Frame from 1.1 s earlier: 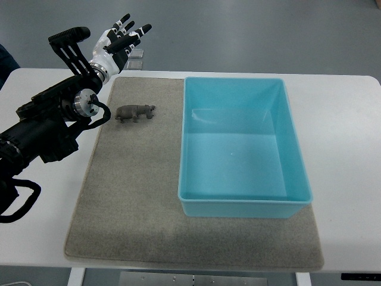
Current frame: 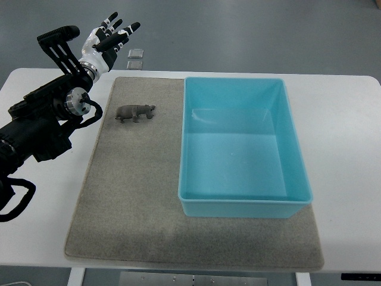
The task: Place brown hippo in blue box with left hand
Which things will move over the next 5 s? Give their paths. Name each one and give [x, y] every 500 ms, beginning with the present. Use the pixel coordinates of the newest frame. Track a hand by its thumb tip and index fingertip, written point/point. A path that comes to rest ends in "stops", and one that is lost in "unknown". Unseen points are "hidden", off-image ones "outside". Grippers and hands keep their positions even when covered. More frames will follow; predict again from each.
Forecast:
brown toy hippo: [135, 113] [135, 113] [135, 113] [135, 113] [135, 113] [135, 113] [135, 113] [135, 113] [136, 114] [143, 108] [152, 74]
black and white robot hand: [139, 24]/[117, 13] [135, 23]/[113, 9] [157, 48]/[140, 21] [149, 79]/[150, 44] [137, 109]/[156, 72] [127, 124]/[153, 91] [121, 130]/[148, 99] [127, 129]/[152, 102] [129, 123]/[142, 110] [137, 117]/[146, 103] [146, 87]/[156, 69]

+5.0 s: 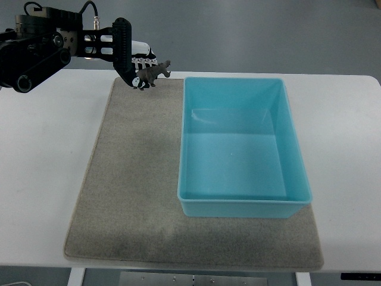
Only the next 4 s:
brown toy hippo: [152, 74] [182, 68] [213, 93] [223, 114] [219, 125] [213, 132] [209, 138] stops
black and white robot hand: [146, 86]/[156, 69] [175, 81]/[187, 62] [204, 106]/[219, 86] [213, 127]/[229, 108] [206, 119]/[223, 95] [193, 99]/[215, 65] [181, 72]/[198, 32] [165, 21]/[153, 0] outside

